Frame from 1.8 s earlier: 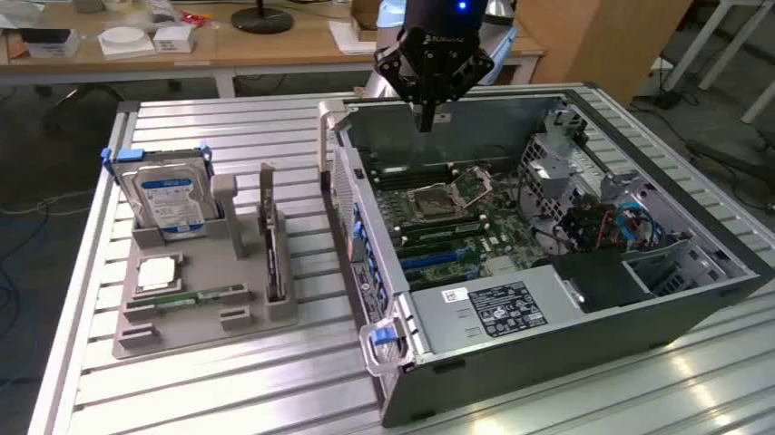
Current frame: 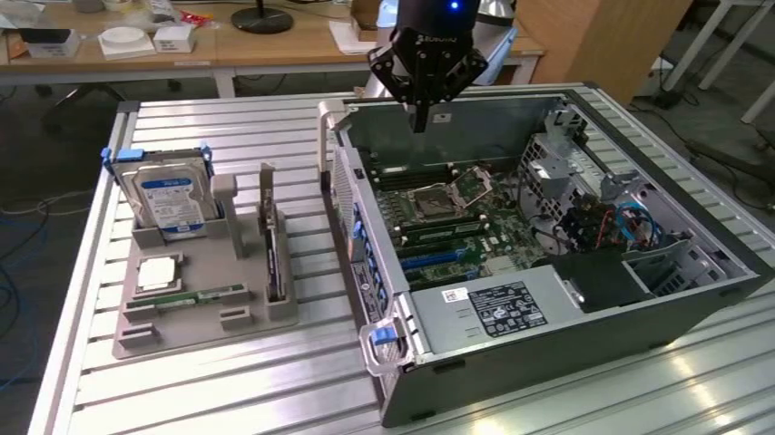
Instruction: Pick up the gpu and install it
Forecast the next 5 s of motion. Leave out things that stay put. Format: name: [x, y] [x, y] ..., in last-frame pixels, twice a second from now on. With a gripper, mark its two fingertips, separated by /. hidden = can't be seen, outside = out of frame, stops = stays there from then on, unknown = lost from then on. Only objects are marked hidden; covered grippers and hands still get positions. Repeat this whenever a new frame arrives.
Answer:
gripper: [416, 127]/[416, 127] [414, 127]/[414, 127] [412, 127]/[412, 127] [409, 127]/[409, 127] [407, 127]/[407, 127] [405, 128]/[405, 128] [402, 128]/[402, 128] [400, 128]/[399, 128] [397, 128]/[397, 128] stops

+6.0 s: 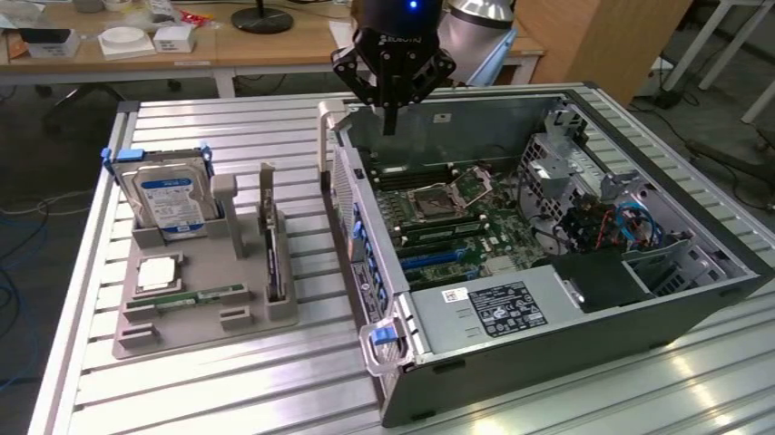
gripper: [386, 129]/[386, 129] [384, 129]/[384, 130] [382, 130]/[382, 130] [378, 130]/[378, 130] [376, 130]/[376, 130] [374, 130]/[374, 130] [372, 131]/[372, 131] [370, 131]/[370, 131] [368, 131]/[368, 131] stops

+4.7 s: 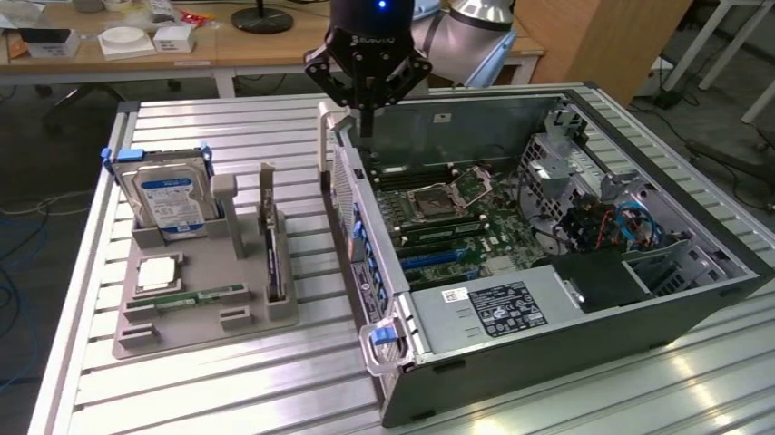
gripper: [364, 131]/[364, 131] [362, 131]/[362, 131] [360, 132]/[359, 132] [357, 132]/[357, 132] [355, 132]/[355, 132] [353, 132]/[353, 132] [351, 132]/[351, 132] [348, 133]/[348, 133] [346, 133]/[345, 133] stops

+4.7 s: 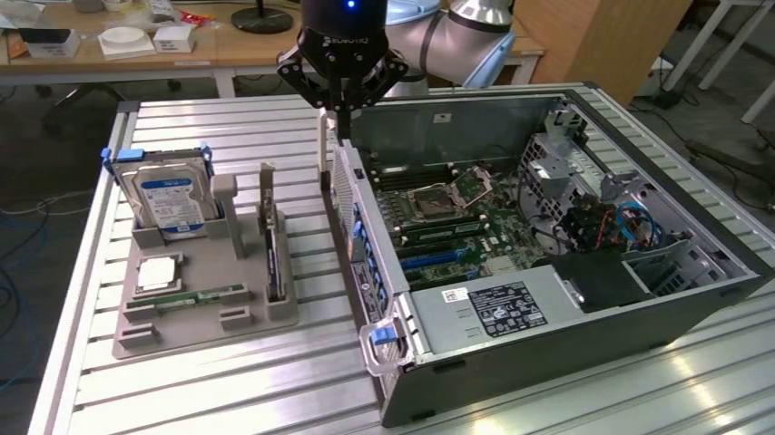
gripper: [342, 133]/[342, 133] [340, 133]/[340, 133] [337, 134]/[337, 134] [335, 134]/[335, 134] [333, 134]/[332, 134] [330, 134]/[330, 134] [328, 135]/[328, 135] [326, 135]/[326, 135] [323, 135]/[323, 135] stops

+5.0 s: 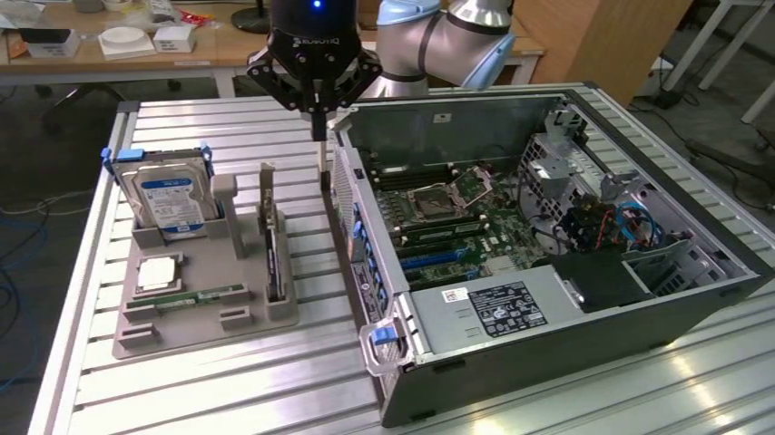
gripper: [318, 135]/[318, 135] [316, 136]/[316, 136] [313, 136]/[313, 136] [311, 136]/[311, 136] [308, 136]/[308, 136] [306, 137]/[306, 137] [303, 137]/[303, 137] [300, 137]/[300, 137] [298, 137]/[297, 137] [294, 138]/[294, 138] [291, 138]/[291, 138]

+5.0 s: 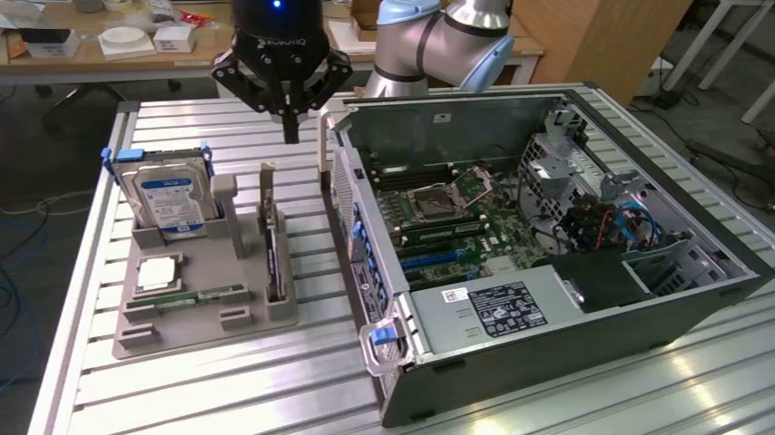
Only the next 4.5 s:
gripper: [291, 138]/[291, 138] [288, 138]/[288, 138] [284, 139]/[284, 139] [281, 139]/[280, 139] [277, 139]/[276, 139] [273, 140]/[273, 140] [269, 140]/[269, 140] [263, 141]/[263, 141] [259, 141]/[259, 141] [256, 141]/[256, 141]

